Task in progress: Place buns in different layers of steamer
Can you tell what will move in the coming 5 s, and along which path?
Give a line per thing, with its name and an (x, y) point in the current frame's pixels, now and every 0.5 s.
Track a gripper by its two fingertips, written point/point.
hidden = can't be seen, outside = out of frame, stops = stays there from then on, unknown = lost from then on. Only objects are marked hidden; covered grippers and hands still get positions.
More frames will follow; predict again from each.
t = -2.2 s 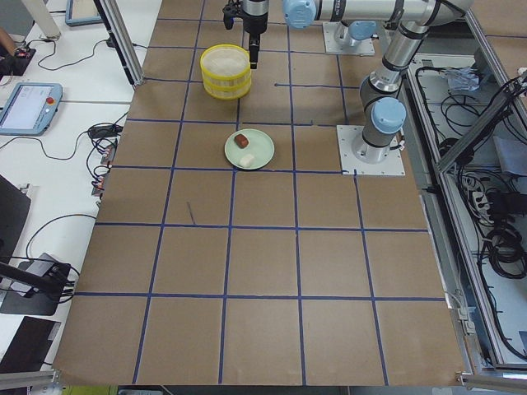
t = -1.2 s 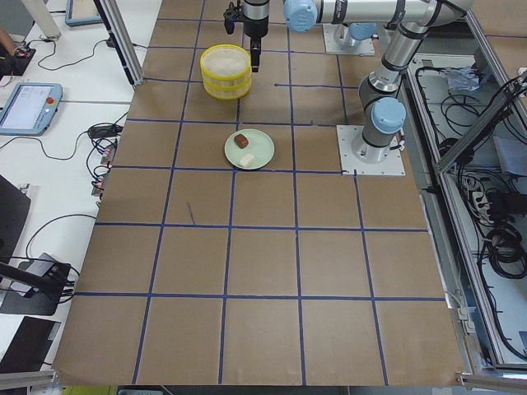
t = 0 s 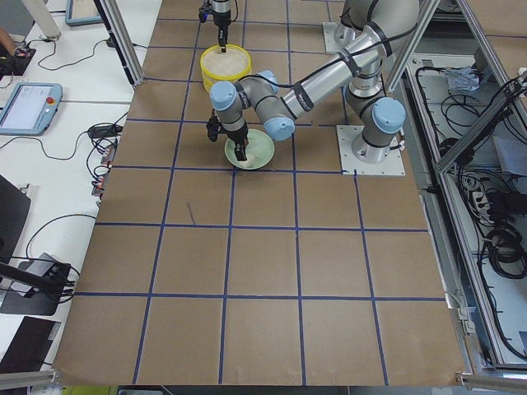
white bun: (246, 160) (245, 160) (244, 160) (236, 151) (224, 124) (217, 83) (216, 75) hidden hidden hidden hidden
yellow steamer layer with liner: (226, 66) (225, 53) (224, 40) (224, 31) (225, 28) (225, 28) (225, 28) (223, 36) (221, 47) (219, 59) (218, 63)
right gripper: (242, 162)/(241, 155) (242, 162)/(242, 155) (242, 162)/(242, 156) (237, 153)/(237, 148) (227, 125)/(227, 121) (218, 82)/(219, 78) (220, 69)/(221, 64) (225, 84)/(226, 79) (230, 110)/(231, 105) (236, 136)/(236, 130) (238, 146)/(238, 138)
left gripper: (223, 53)/(223, 48) (223, 39)/(223, 35) (224, 25)/(224, 22) (224, 16)/(224, 13) (223, 13)/(223, 10) (223, 13)/(223, 10) (223, 13)/(223, 10) (224, 21)/(224, 18) (224, 33)/(224, 30) (225, 45)/(225, 42) (224, 49)/(224, 45)

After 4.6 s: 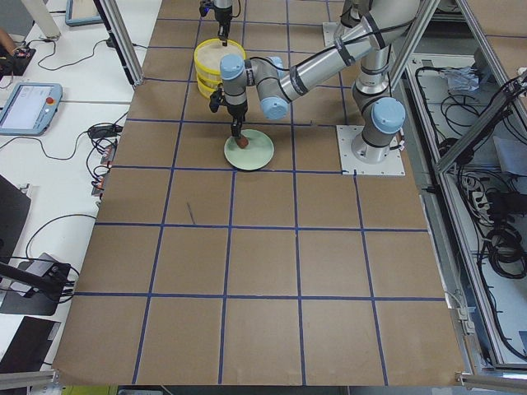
brown bun: (241, 141) (241, 142) (240, 142) (235, 126) (226, 96) (222, 74) (221, 58) stops
right gripper: (236, 139)/(236, 132) (239, 146)/(239, 138) (238, 147)/(238, 140) (233, 130)/(234, 124) (227, 98)/(227, 93) (223, 76)/(224, 71) (222, 60)/(223, 55) (223, 61)/(224, 55) (224, 62)/(226, 56) (231, 65)/(233, 58) (246, 68)/(246, 62)

